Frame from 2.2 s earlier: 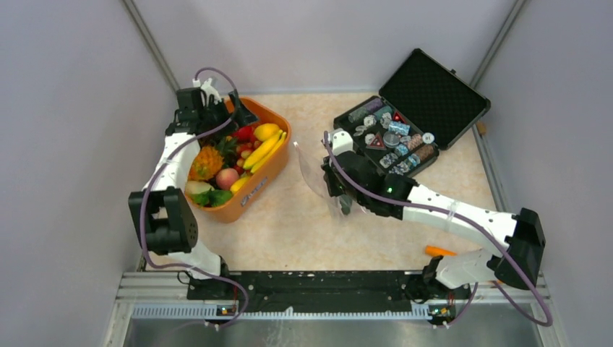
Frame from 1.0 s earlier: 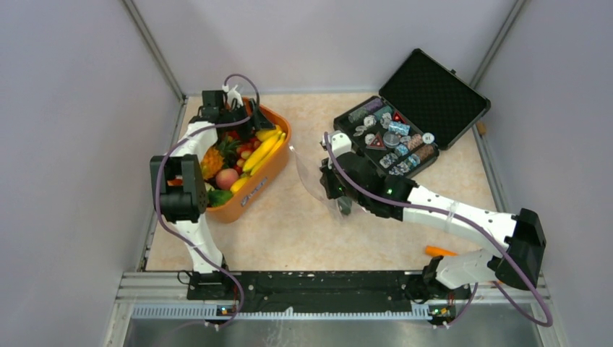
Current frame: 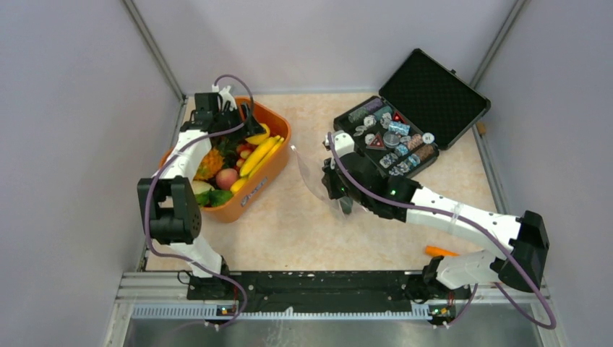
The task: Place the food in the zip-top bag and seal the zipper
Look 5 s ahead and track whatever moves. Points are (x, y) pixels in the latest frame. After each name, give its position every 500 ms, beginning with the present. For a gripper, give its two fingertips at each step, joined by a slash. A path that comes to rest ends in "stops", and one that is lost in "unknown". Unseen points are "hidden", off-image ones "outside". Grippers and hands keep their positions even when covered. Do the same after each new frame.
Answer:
yellow lemon: (257, 133) (270, 143) (282, 152) (310, 169) (312, 170) (312, 173) (323, 180) (340, 191) stops
clear zip-top bag: (324, 180) (325, 179) (327, 178) (327, 177) (328, 178) (329, 182) (330, 184) (332, 183) (338, 179) stops
dark green avocado: (346, 203) (345, 202) (345, 201) (344, 201) (345, 201) (349, 201) (351, 201) hidden hidden (360, 198) (360, 198)
robot's left gripper: (251, 135)/(264, 131) (239, 127)/(254, 123) (274, 148)/(287, 150) (304, 167)/(317, 169) (303, 168)/(319, 170) (302, 169)/(320, 172) (304, 167)/(325, 171) (298, 162)/(321, 166) (250, 147)/(282, 146) (226, 156)/(255, 150) (244, 150)/(269, 147)
robot's right gripper: (323, 179)/(323, 179) (324, 180)/(324, 180) (324, 174)/(324, 174) (324, 172)/(324, 172) (326, 172)/(326, 172) (332, 170)/(332, 170) (332, 172)/(332, 172) (332, 171)/(332, 171) (350, 162)/(350, 162) (344, 167)/(344, 167) (341, 169)/(341, 169)

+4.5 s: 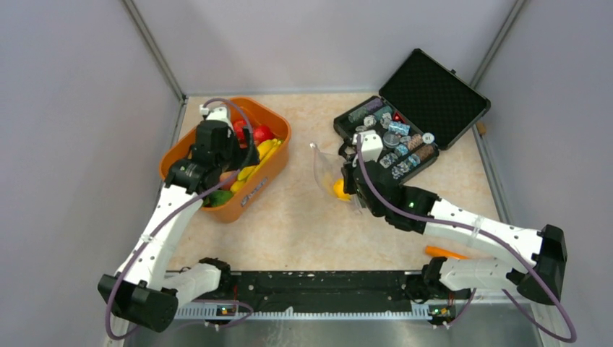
yellow banana bunch: (259, 159) (259, 159) (258, 160) (254, 164) (250, 165) (245, 167) (243, 165) (255, 160) (281, 169) (306, 175) (315, 172)
robot's left gripper: (229, 158)/(258, 152) (245, 148)/(269, 146) (261, 137)/(280, 141) (266, 142)/(280, 146) (267, 144)/(279, 148) (262, 142)/(262, 142) (249, 129)/(249, 129) (251, 121)/(252, 121) (268, 132)/(268, 132) (292, 135)/(292, 135) (303, 133)/(303, 133)
robot's right gripper: (343, 167)/(343, 167) (341, 169)/(341, 169) (341, 169)/(341, 169) (340, 170)/(340, 170) (339, 170)/(339, 170) (337, 171)/(337, 171) (337, 171)/(337, 171) (336, 170)/(336, 170) (332, 167)/(332, 167) (330, 163)/(330, 163) (329, 164)/(329, 164)

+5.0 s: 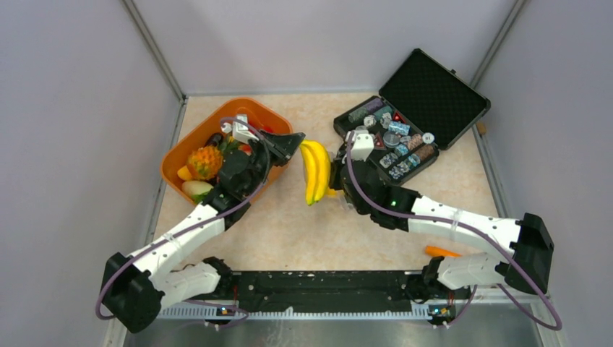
yellow lemon: (336, 188) hidden hidden (335, 189) (333, 186) (334, 182) (336, 180) (337, 173) (335, 168) (332, 169) (348, 173)
yellow banana bunch: (316, 172) (317, 180) (316, 180) (313, 175) (319, 182) (328, 169) (333, 172) (338, 168) (342, 176) (341, 181) (352, 183)
clear zip-top bag: (331, 176) (331, 178) (330, 178) (328, 178) (329, 181) (332, 174) (336, 172) (339, 166) (342, 168) (340, 169) (351, 170)
dark green avocado: (351, 198) (351, 199) (348, 200) (344, 202) (346, 201) (342, 196) (346, 196) (348, 196) (352, 197) (350, 196) (365, 195)
robot's left gripper: (303, 134)/(303, 134) (309, 150)/(310, 150) (305, 143)/(305, 143) (296, 137)/(296, 137) (293, 141)/(319, 135) (291, 136)/(316, 137) (310, 158)/(317, 159) (315, 134)/(316, 134) (305, 146)/(331, 153) (316, 145)/(316, 145) (333, 125)/(333, 125)
robot's right gripper: (329, 163)/(329, 163) (330, 163)/(330, 163) (325, 166)/(325, 166) (317, 170)/(317, 170) (323, 164)/(323, 164) (333, 144)/(333, 144) (333, 147)/(333, 147) (346, 141)/(346, 141) (341, 144)/(341, 144) (345, 141)/(345, 141) (369, 129)/(369, 129)

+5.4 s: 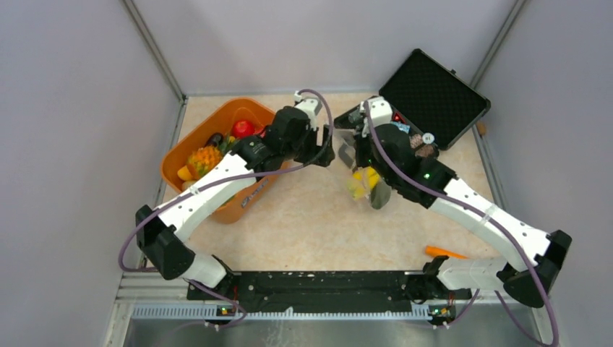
yellow lemon: (362, 176) (350, 190) (347, 193) stops
yellow banana bunch: (363, 184) (356, 193) (352, 195) stops
red apple: (263, 136) (263, 136) (263, 136) (263, 136) (263, 136) (263, 134) (259, 128) (257, 126) (262, 130) (289, 143) (313, 162)
clear zip-top bag: (360, 172) (349, 179) (345, 183) stops
dark green avocado: (379, 195) (375, 200) (371, 202) stops
robot's left gripper: (309, 149)/(333, 154) (266, 139)/(295, 140) (233, 128)/(260, 121) (240, 117)/(264, 111) (251, 134)/(272, 131) (253, 142)/(271, 139) (254, 140)/(270, 136) (252, 135)/(269, 132) (252, 136)/(269, 132) (285, 147)/(300, 151) (315, 170)/(328, 177)
robot's right gripper: (354, 143)/(354, 143) (339, 157)/(339, 157) (334, 162)/(334, 162) stops

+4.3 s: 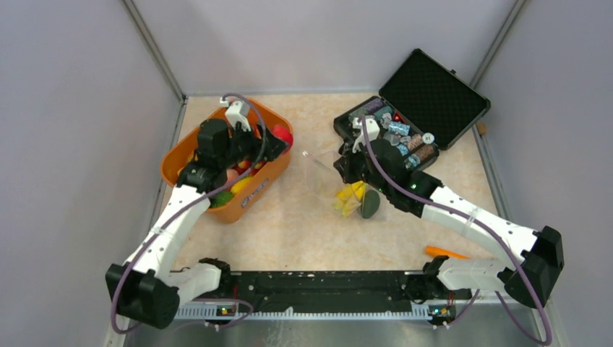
yellow lemon: (346, 194) (346, 193) (345, 192) (343, 183) (343, 175) stops
yellow banana bunch: (351, 197) (350, 197) (349, 196) (345, 191) stops
red apple: (281, 137) (305, 156) (325, 171) (324, 164) (333, 177) (348, 186) (355, 186) stops
robot's left gripper: (271, 143)/(287, 143) (306, 161)/(318, 169) (315, 172)/(330, 180) (312, 165)/(331, 173) (311, 162)/(334, 172) (300, 154)/(325, 165) (264, 148)/(295, 150) (235, 146)/(263, 140) (238, 154)/(263, 150) (253, 157)/(263, 156) (247, 147)/(257, 145)
robot's right gripper: (335, 163)/(335, 163) (335, 161)/(335, 161) (335, 160)/(335, 160) (339, 155)/(339, 155) (342, 155)/(342, 155) (348, 152)/(348, 152) (350, 151)/(350, 151) (347, 153)/(347, 153) stops

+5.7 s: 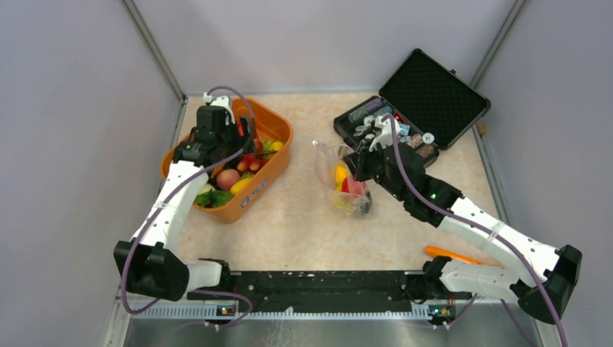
cluster of small red fruits: (252, 157) (252, 158) (253, 159) (255, 160) (256, 160) (257, 158) (258, 159) (259, 158) (256, 152) (255, 146) (266, 141)
robot's left gripper: (230, 147)/(253, 143) (247, 145)/(269, 146) (251, 138)/(270, 148) (261, 144)/(274, 153) (253, 137)/(257, 139) (241, 130)/(260, 136) (263, 141)/(276, 148) (265, 140)/(265, 141) (254, 123)/(254, 123) (252, 123)/(252, 123) (260, 120)/(260, 120)

